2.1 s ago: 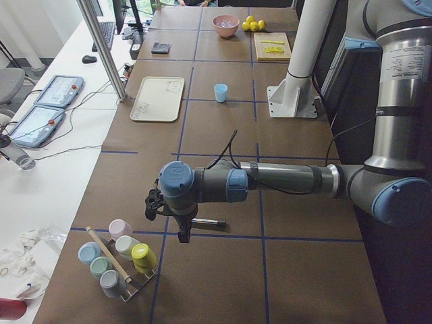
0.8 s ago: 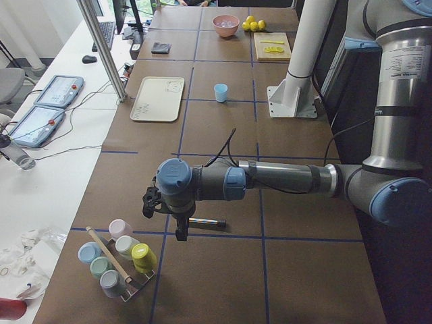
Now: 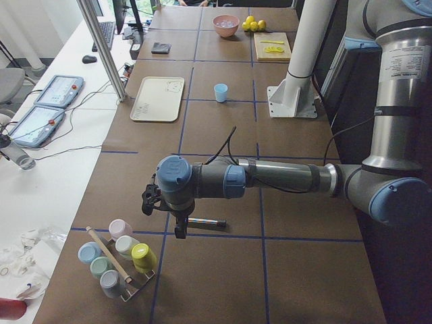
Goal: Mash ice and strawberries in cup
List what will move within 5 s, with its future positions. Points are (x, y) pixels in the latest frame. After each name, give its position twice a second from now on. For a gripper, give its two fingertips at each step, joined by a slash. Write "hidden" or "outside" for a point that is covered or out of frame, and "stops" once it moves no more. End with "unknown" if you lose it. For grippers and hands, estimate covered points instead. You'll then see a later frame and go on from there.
robot's left gripper: (184, 233)/(188, 208) (183, 229)/(186, 204) (180, 227)/(184, 202) (180, 227)/(183, 202) stops
robot's right gripper: (212, 6)/(211, 1) (215, 13)/(213, 7) (217, 17)/(217, 13) (218, 19)/(218, 15) (220, 22)/(219, 19) (221, 23)/(220, 20) (221, 24)/(221, 21) stops

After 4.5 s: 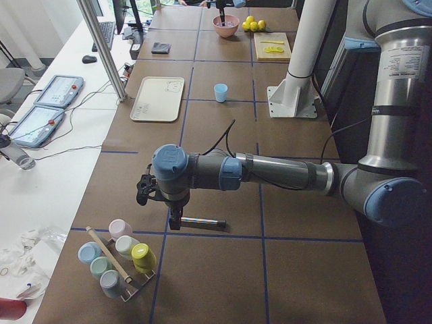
ice cube: (223, 26) (222, 25) (221, 24) (213, 25) (204, 26) (208, 47) (215, 70) (217, 75) (219, 81) (221, 86) hidden
robot's right gripper: (222, 26)/(222, 23) (222, 25)/(222, 23) (221, 23)/(220, 22) (212, 16)/(211, 14) (202, 23)/(201, 22) (202, 45)/(202, 43) (214, 71)/(214, 68) (218, 83)/(218, 80) (218, 85)/(218, 83) stops

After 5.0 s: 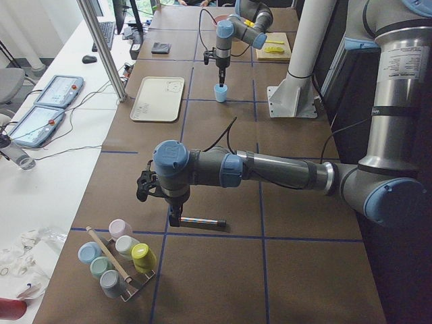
robot's left gripper: (178, 221)/(182, 196) (178, 221)/(182, 196) (177, 220)/(181, 195) (177, 216)/(182, 191) (180, 211)/(185, 187) (180, 209)/(185, 185) (180, 207)/(185, 183) (180, 206)/(185, 181) stops
robot's right gripper: (220, 87)/(220, 82) (217, 84)/(217, 77) (204, 60)/(206, 52) (206, 33)/(207, 26) (214, 19)/(214, 13) (219, 14)/(218, 8) (221, 16)/(220, 10) (223, 19)/(222, 13) (224, 21)/(222, 16) stops

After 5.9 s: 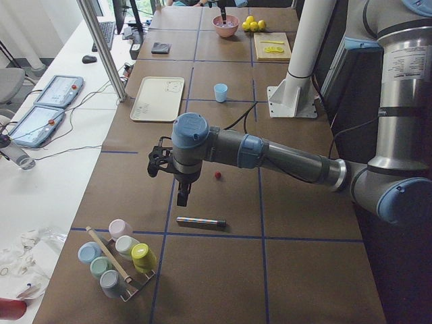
ice cube: (225, 24) (225, 24) (225, 24) (222, 20) (217, 16) (212, 31) (210, 45) (214, 62) (218, 80) (219, 84) (220, 86)
robot's right gripper: (223, 23)/(222, 19) (224, 23)/(223, 19) (223, 23)/(223, 21) (222, 22)/(222, 20) (217, 13)/(216, 12) (206, 21)/(206, 20) (209, 48)/(209, 46) (215, 68)/(215, 65) (217, 80)/(217, 78) (218, 84)/(218, 81) (219, 85)/(219, 82)

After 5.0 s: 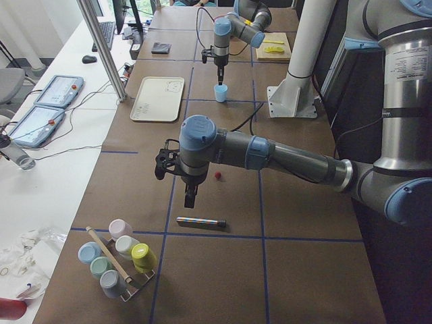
robot's right gripper: (219, 85)/(219, 82) (220, 87)/(219, 79) (214, 70)/(214, 62) (212, 47)/(213, 40) (217, 33)/(216, 26) (222, 23)/(221, 18) (225, 21)/(224, 16) (227, 22)/(225, 17) (228, 23)/(226, 18) stops

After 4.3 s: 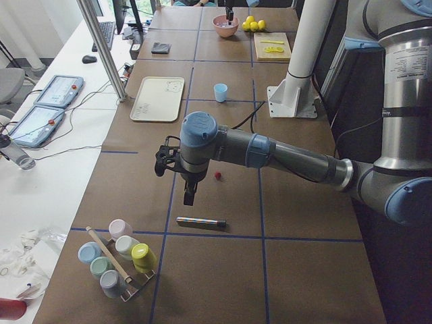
ice cube: (231, 26) (231, 26) (231, 26) (231, 26) (231, 26) (231, 26) (224, 22) (218, 17) (213, 29) (212, 44) (215, 64)
robot's right gripper: (228, 24)/(226, 19) (229, 25)/(227, 20) (229, 25)/(228, 21) (229, 26)/(228, 22) (230, 26)/(229, 23) (229, 25)/(229, 24) (226, 20)/(225, 19) (214, 15)/(213, 14) (208, 27)/(208, 26) (213, 60)/(213, 58) (216, 83)/(216, 80)

